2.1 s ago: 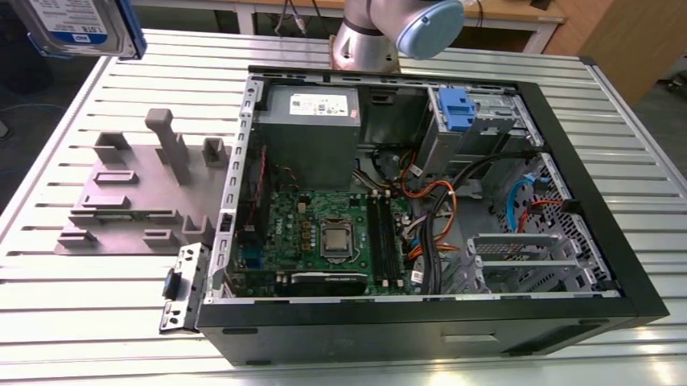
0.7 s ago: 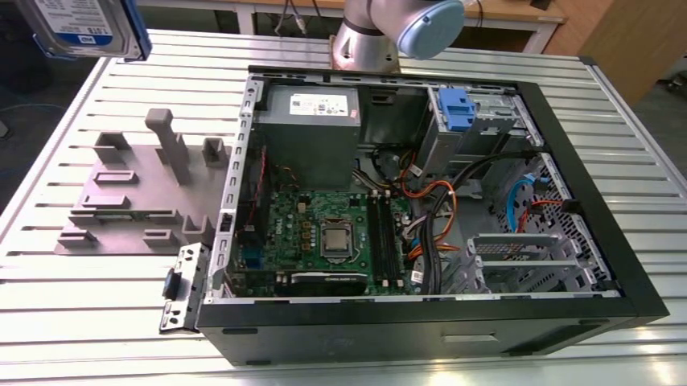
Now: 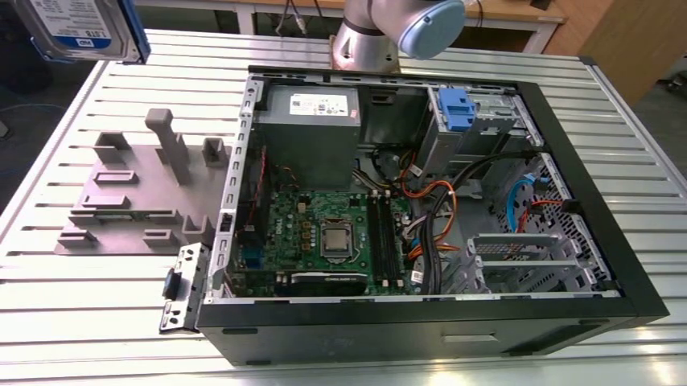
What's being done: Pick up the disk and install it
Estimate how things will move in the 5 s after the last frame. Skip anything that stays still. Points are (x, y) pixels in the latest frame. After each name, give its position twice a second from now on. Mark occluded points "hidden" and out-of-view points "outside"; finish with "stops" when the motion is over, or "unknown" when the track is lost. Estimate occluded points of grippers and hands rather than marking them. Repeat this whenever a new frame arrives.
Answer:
hard disk in blue caddy: (84, 27) (89, 27) (93, 27) (93, 27) (94, 27) (95, 27) (96, 27) (98, 27) (100, 27) stops

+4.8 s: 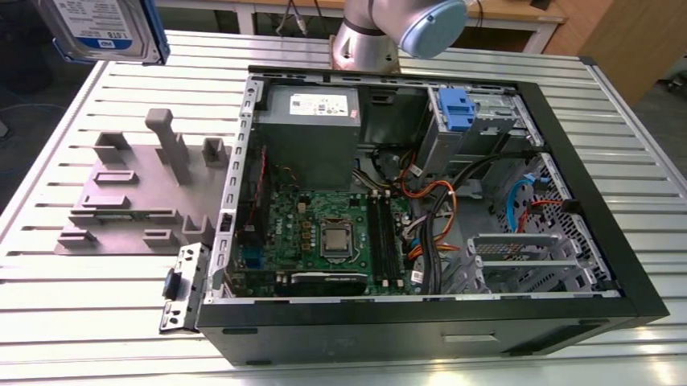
hard disk in blue caddy: (104, 27) (106, 27) (107, 27) (108, 27) (110, 27) (111, 27) (113, 27) (114, 27) stops

